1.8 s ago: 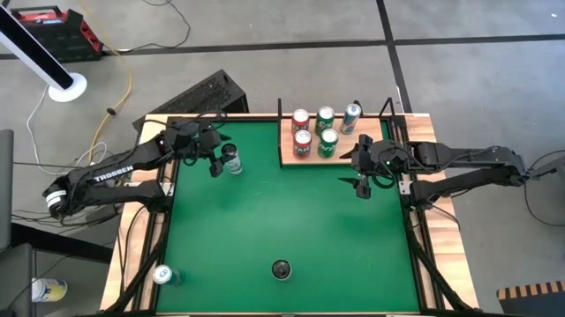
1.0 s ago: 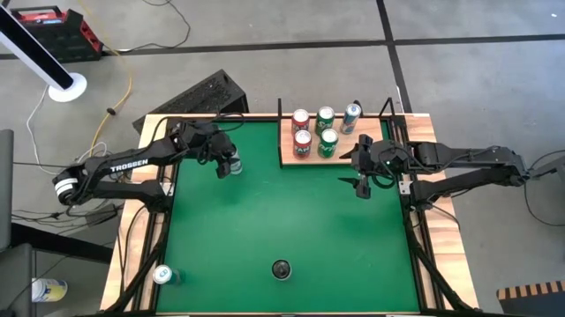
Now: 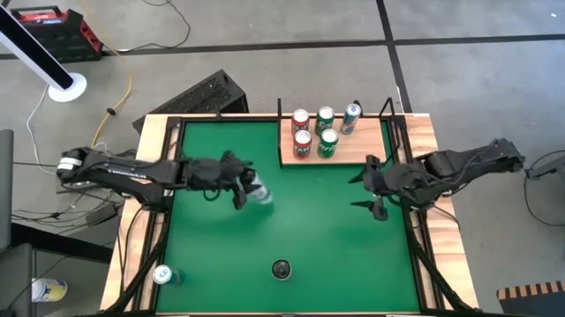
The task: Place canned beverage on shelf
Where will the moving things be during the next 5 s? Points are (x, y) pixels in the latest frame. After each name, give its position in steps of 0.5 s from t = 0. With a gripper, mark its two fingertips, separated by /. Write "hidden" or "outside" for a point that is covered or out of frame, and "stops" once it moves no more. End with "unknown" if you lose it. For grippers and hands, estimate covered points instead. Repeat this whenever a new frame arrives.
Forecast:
silver can with black top: (257, 188) (297, 201) (321, 205) (319, 204) (317, 204) (317, 204) hidden (317, 204) stops
robot's left gripper: (257, 171)/(261, 183) (301, 183)/(305, 197) (327, 189)/(332, 203) (325, 190)/(329, 204) (322, 190)/(327, 207) (324, 190)/(329, 209) (324, 183)/(326, 204) (302, 175)/(301, 195) (279, 170)/(280, 191) (267, 177)/(268, 198) (266, 175)/(267, 196)
robot's right gripper: (350, 203)/(349, 182) (370, 199)/(370, 180) (377, 195)/(375, 177) (377, 195)/(375, 177) (377, 195)/(375, 176) (377, 195)/(375, 177) (365, 203)/(364, 183) (351, 198)/(353, 179) (334, 207)/(336, 186) (314, 208)/(318, 188) (310, 207)/(316, 187)

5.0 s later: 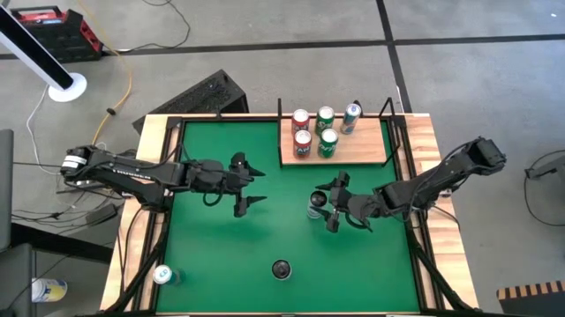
silver can with black top: (317, 204) (317, 204) (320, 206) (349, 188) (374, 161) (379, 144) (373, 137) (370, 129) stops
robot's right gripper: (310, 207)/(316, 187) (312, 207)/(318, 189) (316, 206)/(320, 191) (352, 188)/(354, 173) (377, 162)/(382, 146) (378, 144)/(387, 130) (368, 131)/(378, 120) (367, 121)/(375, 111) stops

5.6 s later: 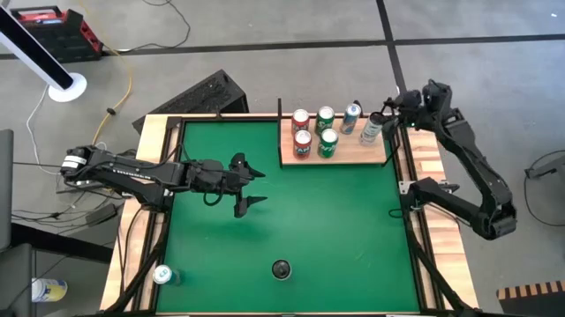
robot's right gripper: (372, 115)/(383, 103) (371, 113)/(386, 105) (370, 118)/(385, 111) (370, 118)/(386, 111) (368, 122)/(384, 115) (369, 123)/(384, 116) (369, 119)/(381, 111) (370, 115)/(381, 106) stops

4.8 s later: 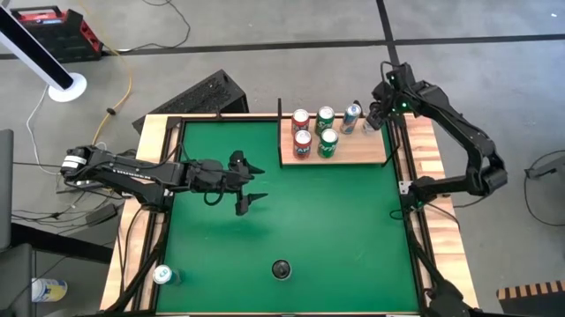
robot's left gripper: (265, 173)/(268, 193) (265, 173)/(268, 193) (265, 173)/(268, 194) (265, 173)/(268, 194) (263, 169)/(268, 188) (249, 208)/(250, 226) (196, 237)/(207, 255) (171, 249)/(179, 270) (166, 259)/(168, 283) (164, 263)/(166, 287) (164, 265)/(166, 288)
robot's right gripper: (370, 114)/(380, 104) (370, 113)/(380, 103) (369, 113)/(381, 101) (369, 105)/(381, 93) (352, 123)/(360, 108) (345, 177)/(347, 157) (337, 201)/(336, 180) (326, 212)/(324, 191) (323, 213)/(322, 192) stops

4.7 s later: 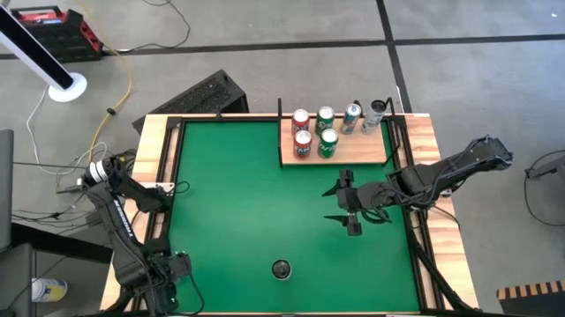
teal can with silver top: hidden hidden hidden (220, 244) (255, 221) (290, 199) (286, 204) stops
robot's left gripper: (166, 265)/(168, 288) (162, 264)/(165, 286) (165, 267)/(166, 283) (208, 237)/(210, 251) (259, 179)/(260, 192) (284, 185)/(282, 198) (283, 191)/(279, 204) (281, 192)/(277, 206) (279, 191)/(274, 207) (263, 182)/(260, 199) (261, 176)/(261, 192)
robot's right gripper: (324, 216)/(322, 195) (325, 217)/(323, 196) (327, 216)/(325, 196) (342, 206)/(341, 186) (350, 196)/(352, 177) (336, 202)/(337, 184) (332, 206)/(332, 188) (332, 206)/(332, 188) (331, 205)/(332, 186) (321, 205)/(320, 187) (291, 208)/(290, 190)

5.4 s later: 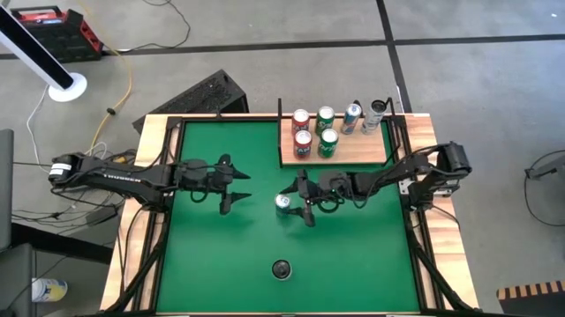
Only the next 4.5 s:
teal can with silver top: (282, 204) (282, 204) (282, 204) (282, 204) (282, 204) (284, 203) (306, 192) (344, 165) (355, 145) (354, 138)
robot's left gripper: (251, 178)/(252, 193) (252, 181)/(251, 196) (252, 181)/(251, 196) (252, 181)/(251, 197) (251, 182)/(251, 198) (251, 183)/(251, 198) (249, 181)/(247, 197) (246, 179)/(244, 196) (233, 168)/(233, 184) (232, 171)/(232, 187)
robot's right gripper: (281, 210)/(279, 192) (280, 208)/(279, 191) (281, 208)/(279, 189) (281, 207)/(280, 187) (279, 208)/(278, 188) (280, 208)/(279, 189) (298, 200)/(296, 185) (347, 170)/(350, 155) (350, 145)/(356, 133) (351, 135)/(358, 125)

